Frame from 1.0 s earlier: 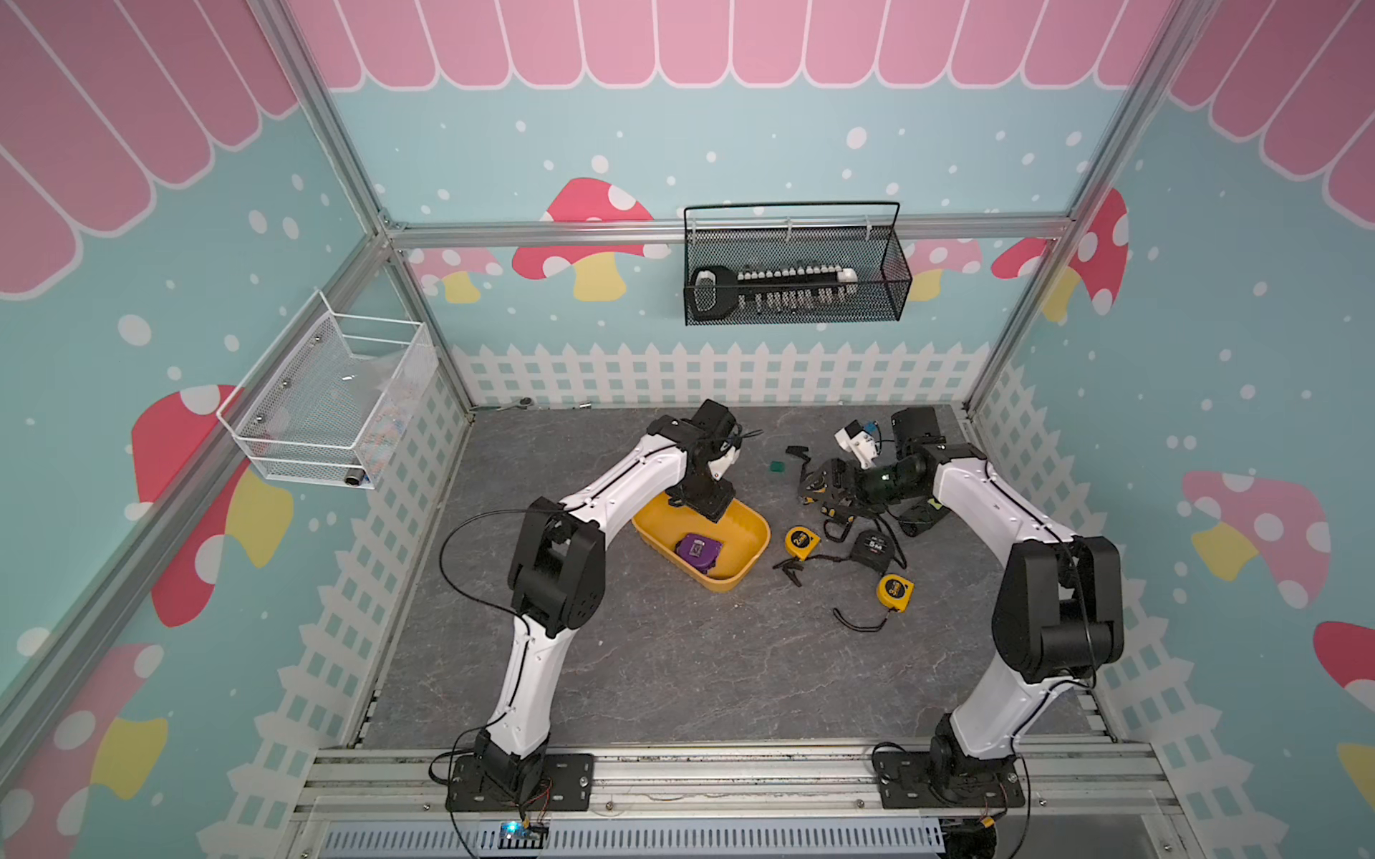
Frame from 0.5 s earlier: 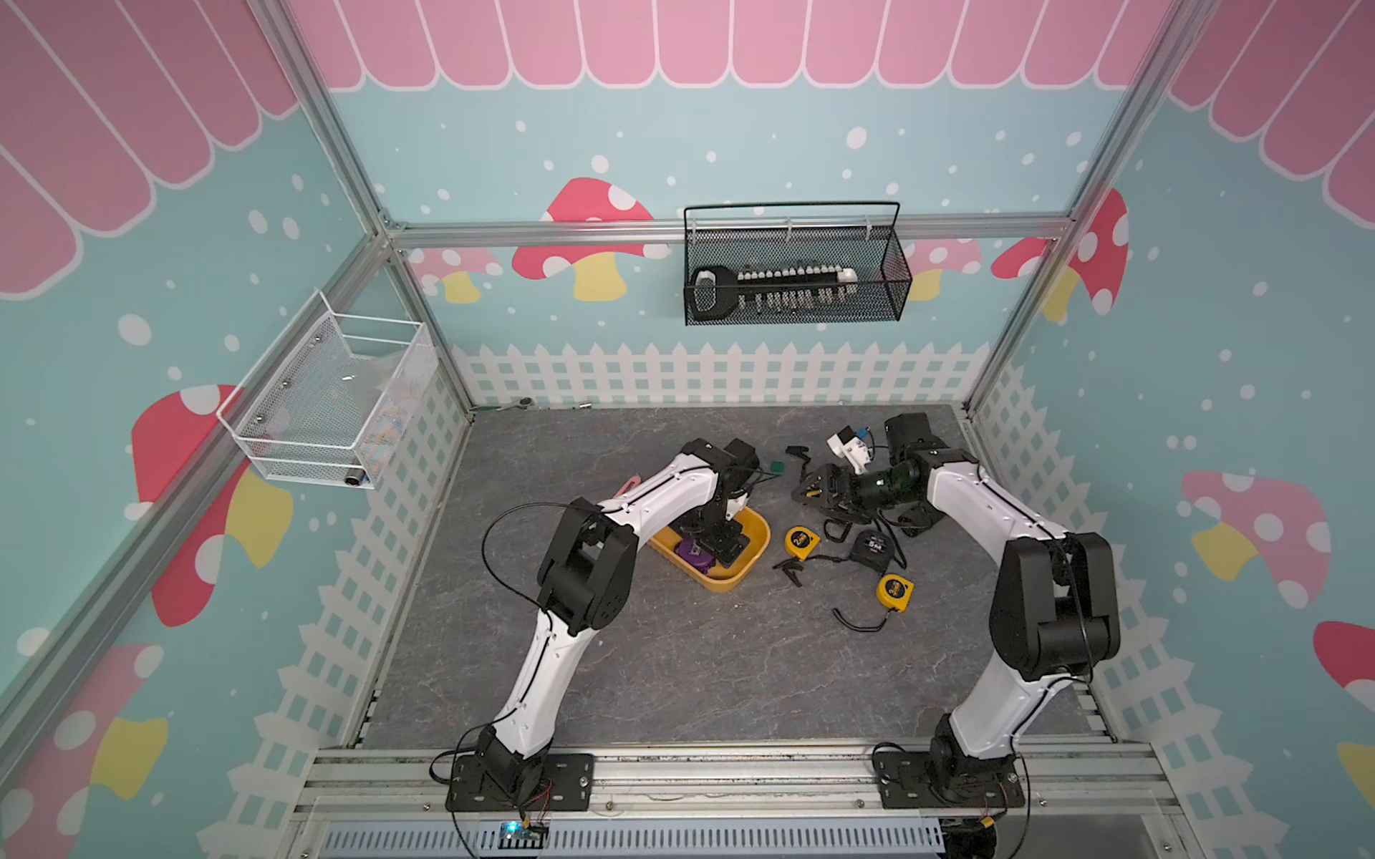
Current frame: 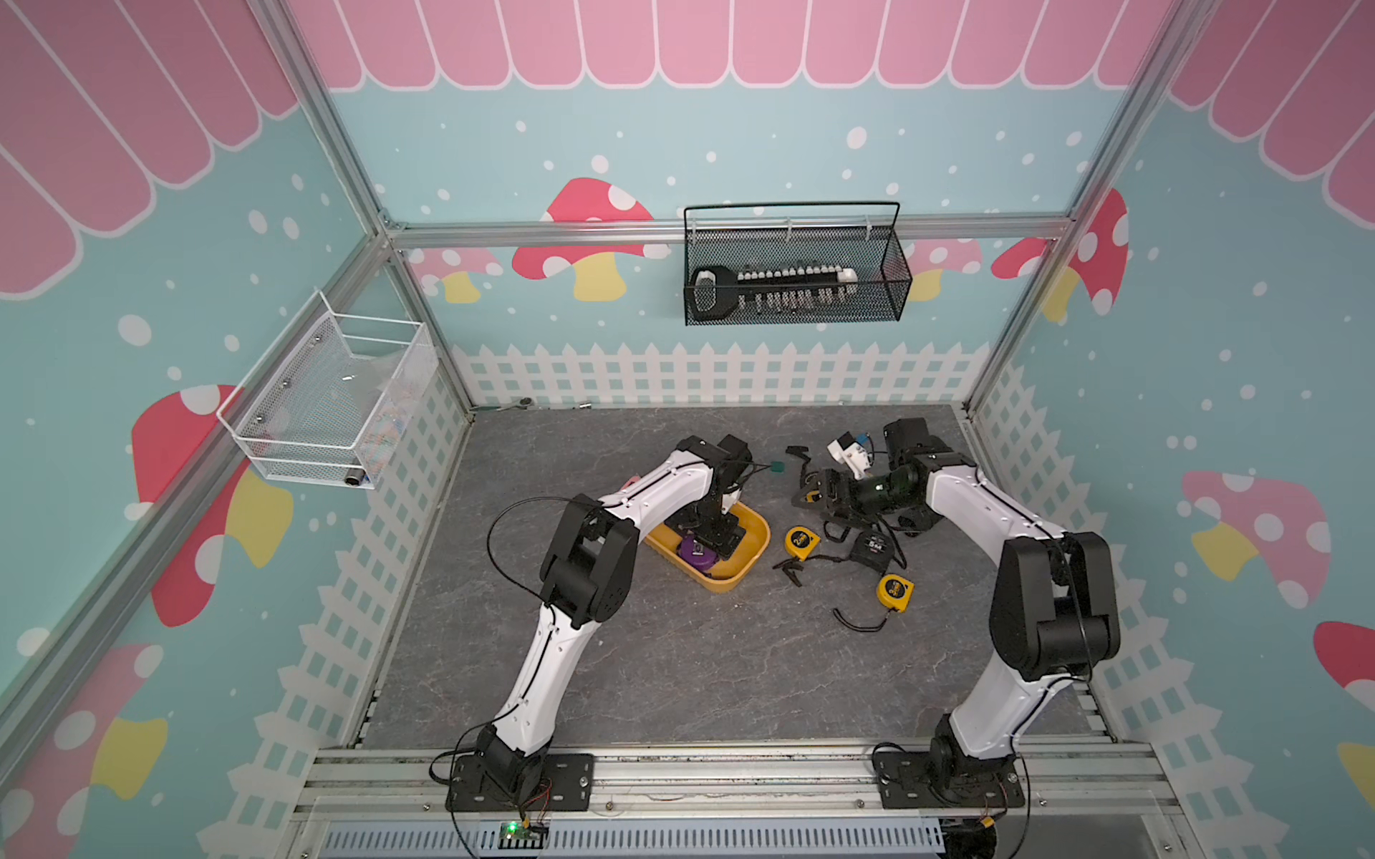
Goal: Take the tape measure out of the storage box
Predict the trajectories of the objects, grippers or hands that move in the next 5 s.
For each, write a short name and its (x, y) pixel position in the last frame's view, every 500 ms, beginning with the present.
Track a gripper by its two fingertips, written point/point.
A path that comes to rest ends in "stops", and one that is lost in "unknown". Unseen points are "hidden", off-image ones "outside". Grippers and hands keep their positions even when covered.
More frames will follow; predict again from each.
purple tape measure: (698, 552) (691, 557) (690, 560) (692, 556) (698, 552) (700, 548) hidden (720, 509) (728, 498) (741, 503) (770, 463)
robot's left gripper: (685, 538)/(724, 559) (685, 541)/(713, 556) (667, 546)/(706, 571) (666, 561)/(698, 582) (674, 545)/(710, 569) (680, 543)/(714, 565) (690, 539)/(717, 555) (698, 516)/(726, 532) (705, 507)/(733, 524) (714, 513)/(742, 532) (661, 463)/(709, 479)
robot's right gripper: (793, 502)/(821, 516) (792, 503)/(819, 518) (792, 508)/(818, 524) (792, 507)/(818, 523) (792, 516)/(819, 533) (792, 515)/(818, 532) (786, 516)/(811, 532) (755, 518)/(776, 536) (740, 490)/(755, 511) (729, 496)/(733, 503) (776, 457)/(780, 464)

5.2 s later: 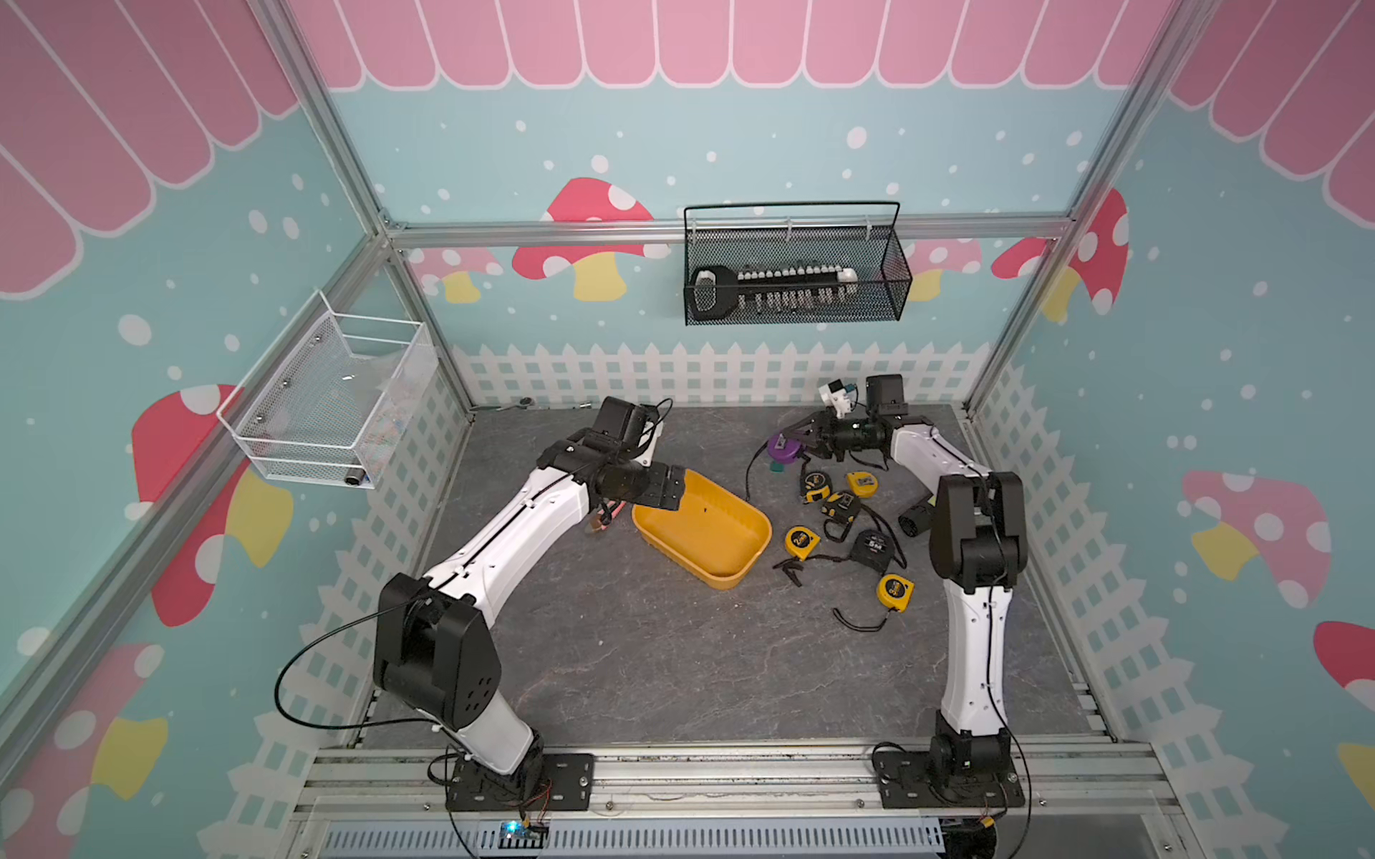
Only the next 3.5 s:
purple tape measure: (782, 447) (769, 482) (766, 503) (767, 508) (764, 524) stops
robot's left gripper: (631, 482)/(682, 491) (616, 533)/(667, 535) (626, 543)/(676, 543) (634, 535)/(679, 538) (640, 506)/(685, 515) (593, 483)/(647, 484) (507, 544)/(562, 531) (530, 517)/(582, 512)
robot's right gripper: (784, 433)/(789, 440) (769, 472)/(777, 478) (762, 478)/(796, 486) (727, 512)/(758, 512) (734, 523)/(767, 526) (853, 477)/(905, 475) (881, 541)/(935, 537) (864, 523)/(916, 512)

